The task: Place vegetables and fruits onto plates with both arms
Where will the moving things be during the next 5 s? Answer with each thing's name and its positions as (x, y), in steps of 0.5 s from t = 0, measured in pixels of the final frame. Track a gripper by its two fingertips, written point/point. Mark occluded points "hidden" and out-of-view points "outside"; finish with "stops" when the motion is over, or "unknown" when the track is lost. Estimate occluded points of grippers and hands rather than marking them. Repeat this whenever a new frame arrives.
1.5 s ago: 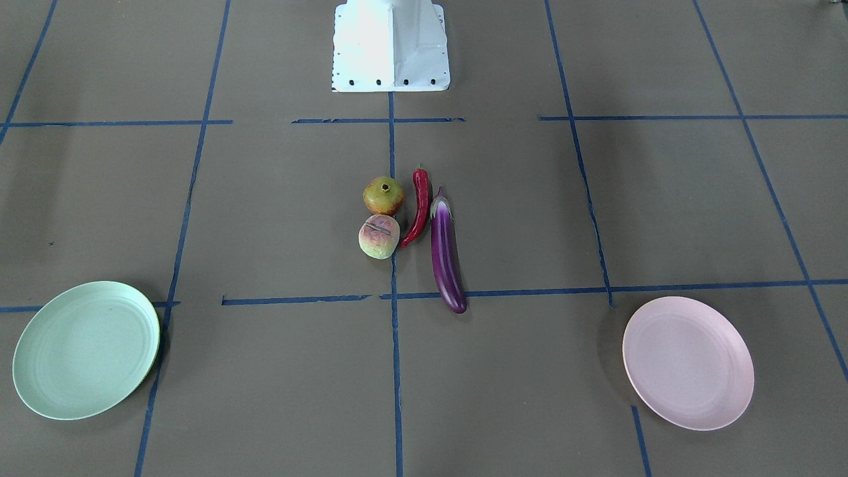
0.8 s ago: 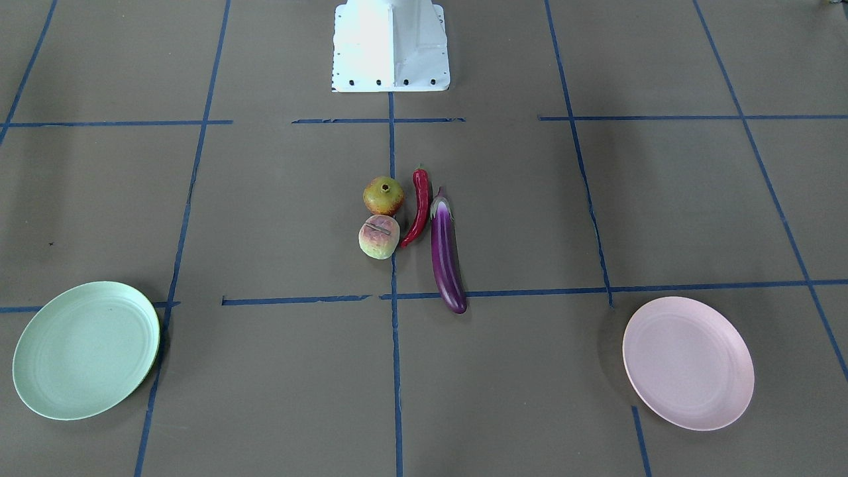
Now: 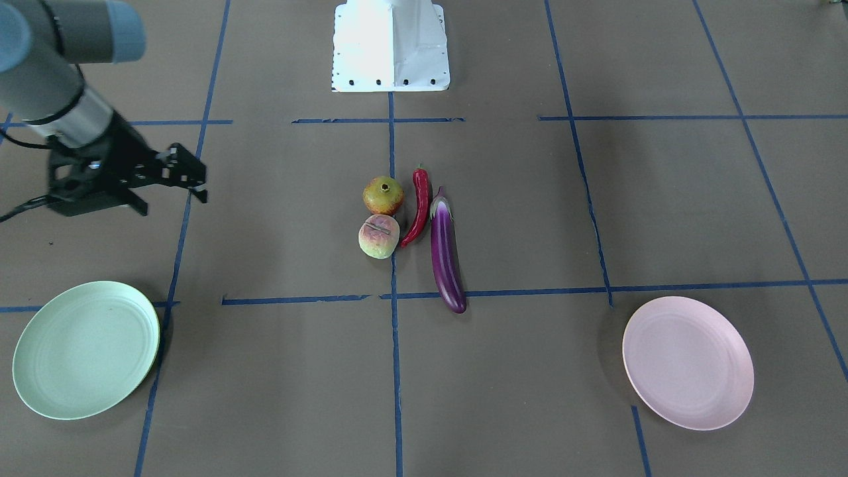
pink-green peach: (379, 237) (379, 237) (379, 237) (379, 237) (354, 256) (328, 276) (237, 302) (61, 335) (64, 333) (83, 326) (79, 331)
robot's right gripper: (200, 200)/(146, 212) (356, 206)/(305, 212) (397, 226)/(347, 229) (402, 236)/(354, 237) (400, 239)/(356, 239) (391, 251)/(352, 252) (256, 310)/(210, 318) (89, 326)/(39, 341) (84, 323)/(38, 340) (109, 313)/(47, 334) (215, 251)/(154, 265)

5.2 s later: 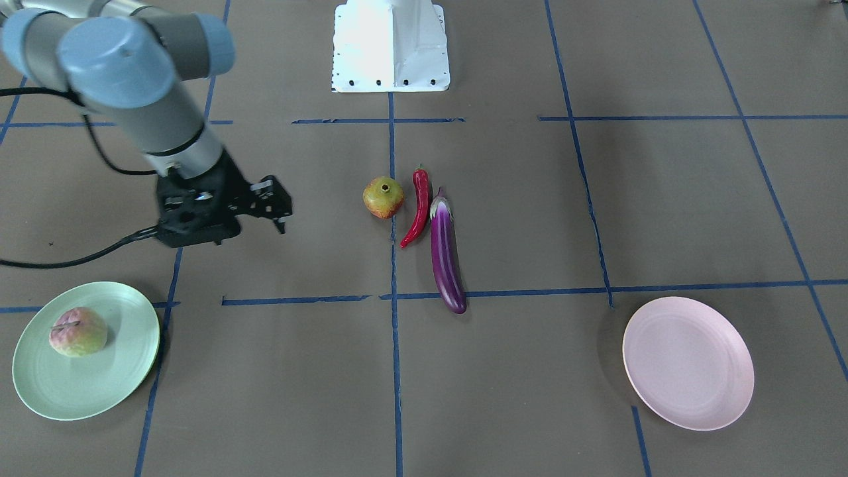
yellow-red pomegranate: (383, 196) (383, 196) (383, 196) (363, 211) (321, 242) (279, 272) (155, 317) (135, 325) (132, 327) stops
robot's left gripper: outside outside outside outside outside outside outside outside outside outside outside/(846, 164)
robot's right gripper: (277, 231)/(219, 242) (394, 204)/(343, 207) (410, 200)/(363, 202) (407, 200)/(363, 202) (400, 210)/(360, 211) (310, 268)/(262, 274) (171, 315)/(119, 329) (149, 327)/(100, 341) (140, 325)/(81, 343) (47, 318)/outside outside

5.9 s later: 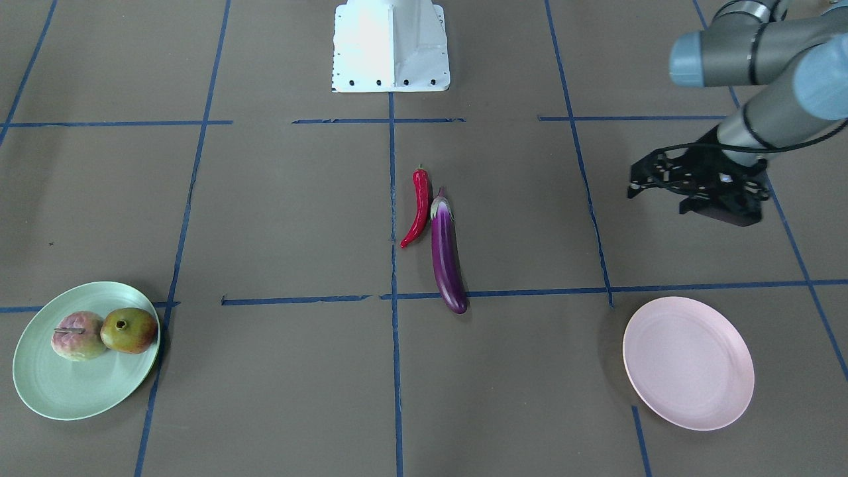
purple eggplant: (447, 254) (447, 254) (447, 254) (447, 254) (486, 269) (590, 309) (694, 348) (707, 355) (704, 357) stops
robot's left gripper: (678, 209)/(629, 195) (529, 217)/(482, 217) (475, 237)/(431, 241) (463, 247)/(428, 251) (457, 253)/(440, 255) (530, 290)/(511, 293) (705, 343)/(684, 345) (745, 349)/(704, 351) (725, 324)/(670, 326) (553, 244)/(504, 247) (461, 197)/(417, 199)

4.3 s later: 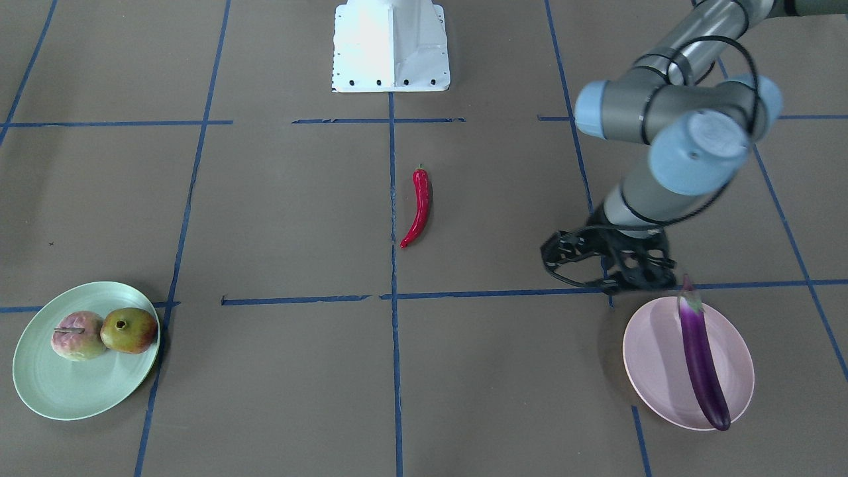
red chili pepper: (419, 208) (419, 208) (420, 208) (422, 207) (485, 240) (580, 291) (661, 337) (659, 346) (658, 356) stops
robot's left gripper: (612, 269)/(560, 272) (480, 209)/(434, 212) (451, 193)/(411, 194) (436, 195)/(425, 195) (437, 196)/(427, 197) (518, 243)/(506, 245) (685, 320)/(673, 322) (721, 335)/(687, 339) (776, 328)/(721, 328) outside/(811, 275) outside

